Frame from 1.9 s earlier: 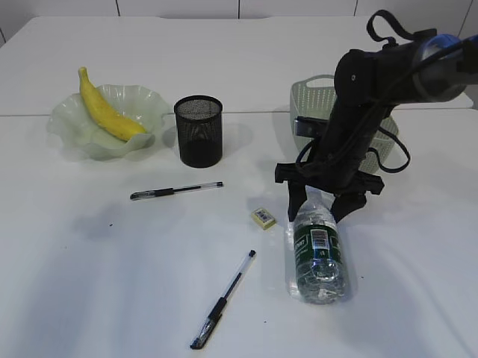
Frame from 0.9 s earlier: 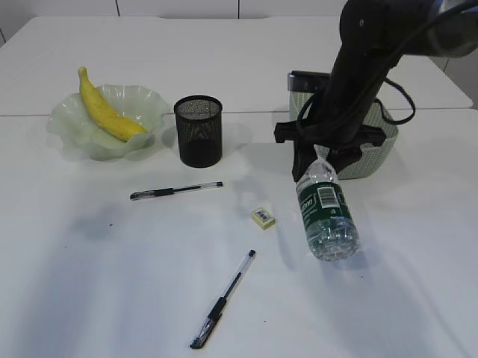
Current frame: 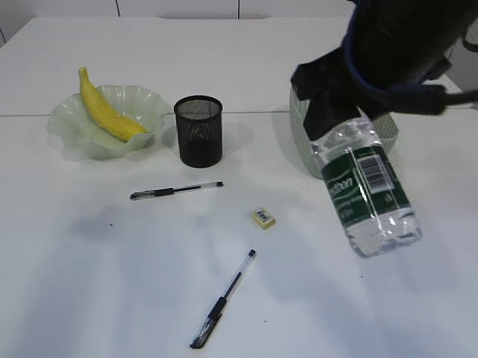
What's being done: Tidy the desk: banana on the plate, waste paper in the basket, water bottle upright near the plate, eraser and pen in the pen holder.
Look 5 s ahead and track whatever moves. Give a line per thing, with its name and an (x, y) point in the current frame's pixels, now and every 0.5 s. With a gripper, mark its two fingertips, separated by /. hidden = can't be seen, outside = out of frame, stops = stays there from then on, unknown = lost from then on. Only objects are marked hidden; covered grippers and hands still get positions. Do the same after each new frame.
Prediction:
clear water bottle with green label: (364, 177) (377, 156) (353, 114) (331, 118) (273, 94) (235, 71) (232, 63) (234, 61) (241, 62) (240, 66) (230, 61)
robot's left gripper: outside outside outside outside outside outside outside outside (40, 81)/(76, 90) (139, 96)/(186, 124) (164, 52)/(214, 71)
robot's right gripper: (310, 125)/(339, 119) (337, 113)/(366, 106) (320, 74)/(349, 68) (297, 76)/(324, 68) (236, 55)/(261, 44) outside outside outside outside outside outside

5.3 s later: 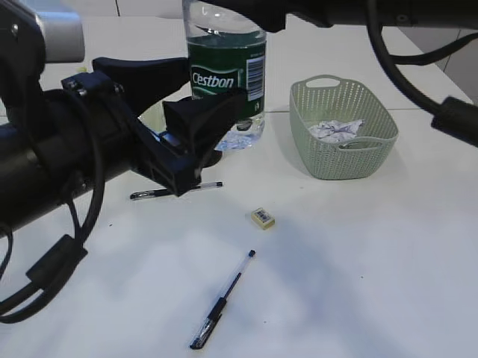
clear water bottle with green label: (226, 58) (213, 63) (203, 78) (203, 94) (202, 98) (202, 98) (199, 97) (190, 95) (165, 82) (105, 62) (27, 63)
robot's left gripper: (192, 74)/(239, 98) (195, 70)/(242, 92) (202, 74)/(248, 95) (207, 68)/(254, 92) (211, 65)/(251, 84) (213, 68)/(248, 85) (214, 70)/(247, 86) (205, 75)/(237, 88) (195, 72)/(227, 83) (117, 45)/(149, 51) (1, 34)/(34, 36)
robot's right gripper: outside outside outside (154, 23)/(176, 3) (158, 37)/(178, 14) (158, 38)/(178, 15) (153, 36)/(182, 5) (142, 19)/outside outside outside outside

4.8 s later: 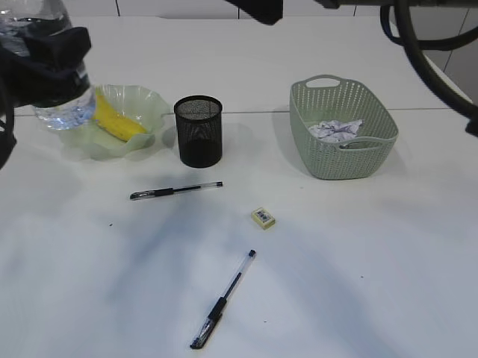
clear water bottle with green label: (45, 47) (2, 87) (15, 126) (59, 145) (83, 149) (88, 154) (87, 161) (83, 161) (81, 161) stops
robot's left gripper: (47, 31)/(80, 35) outside (10, 122)/(40, 124) (66, 142)/(91, 149) (88, 138)/(111, 146) (93, 150)/(115, 158) (87, 154)/(112, 162) (83, 157)/(111, 165) (77, 162)/(110, 172) (65, 123)/(102, 134) (41, 70)/(84, 83)

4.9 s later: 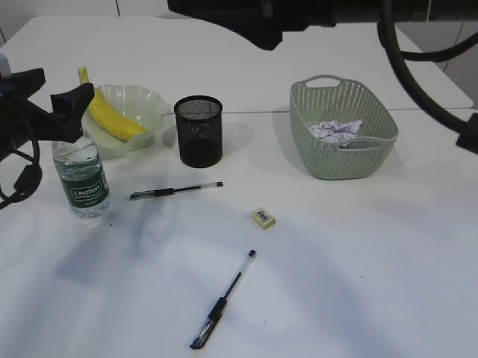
robot's left gripper: (46, 77)/(87, 90) outside/(41, 67) outside outside outside outside outside outside outside outside outside
robot's right gripper: outside outside outside (228, 89)/(267, 73) (282, 199)/(315, 176) (261, 163)/(290, 149) (254, 176)/(282, 163) (247, 200)/(274, 188) (247, 217)/(273, 206) (247, 221)/(273, 209) (247, 221)/(273, 210)

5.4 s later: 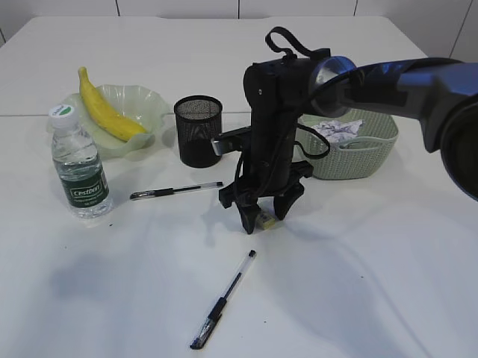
small yellow eraser: (263, 218) (264, 219) (256, 200) (226, 146) (205, 113) (202, 110) hidden hidden hidden hidden hidden
black mesh pen holder: (199, 131) (199, 131) (199, 131) (199, 131) (199, 131) (199, 131) (199, 131) (201, 131) (205, 132) (210, 132) (213, 132)
robot's right gripper: (247, 228)/(274, 217) (255, 226)/(267, 221) (248, 207)/(257, 204) (222, 144)/(232, 141) (193, 105)/(202, 104) (190, 103)/(199, 102) (191, 106)/(200, 104) (188, 106)/(203, 104) (185, 109)/(207, 105) (190, 123)/(212, 119) (198, 131)/(220, 127)

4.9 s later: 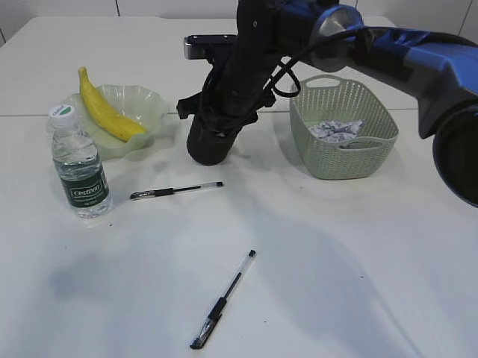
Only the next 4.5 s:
black mesh pen holder: (214, 132) (210, 130) (207, 129) stops
robot's right gripper: (199, 136)/(222, 132) (193, 120)/(216, 116) (199, 103)/(222, 99) (199, 96)/(223, 93) (194, 68)/(220, 66) (261, 134)/(287, 126) (327, 248)/(351, 232) (333, 265)/(356, 248) stops

